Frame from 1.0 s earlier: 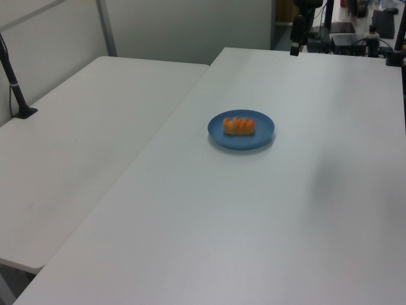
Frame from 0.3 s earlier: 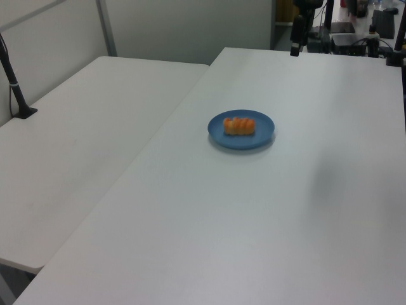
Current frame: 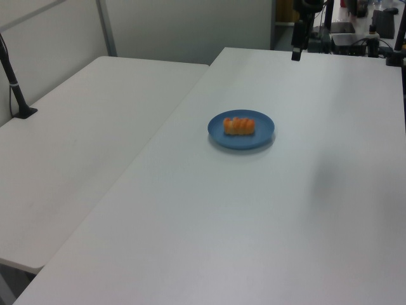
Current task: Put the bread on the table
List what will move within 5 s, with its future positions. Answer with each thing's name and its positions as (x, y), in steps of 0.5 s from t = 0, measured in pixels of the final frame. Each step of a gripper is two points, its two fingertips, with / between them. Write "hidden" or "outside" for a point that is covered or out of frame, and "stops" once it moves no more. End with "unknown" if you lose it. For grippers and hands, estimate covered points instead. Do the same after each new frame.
orange bread loaf: (239, 126) (239, 126) (239, 126) (239, 126) (239, 126) (239, 126) (239, 126) (239, 126) (238, 122) (237, 117) (238, 114)
gripper: (302, 49)/(295, 60) (302, 59)/(295, 70) (286, 87)/(280, 100) (261, 81)/(256, 95) (245, 92)/(241, 106) (241, 106)/(237, 121) (241, 115)/(238, 129) (241, 124)/(240, 131) (240, 122)/(239, 128) (241, 114)/(240, 119) (241, 111)/(239, 116)

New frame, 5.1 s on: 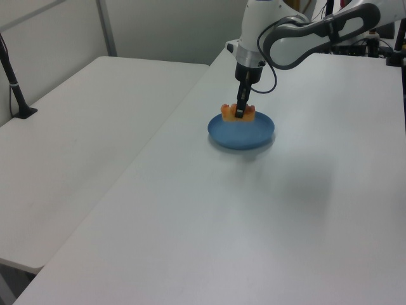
orange bread loaf: (238, 113) (228, 123) (214, 166) (196, 203) (191, 210) stops
gripper: (240, 111)/(239, 117) (230, 122)/(228, 128) (217, 164)/(214, 171) (199, 200)/(195, 208) (195, 204)/(190, 216) (197, 195)/(187, 215) (222, 146)/(211, 165) (277, 85)/(264, 100) (322, 45)/(306, 56) (315, 50)/(302, 61) (297, 50)/(290, 61)

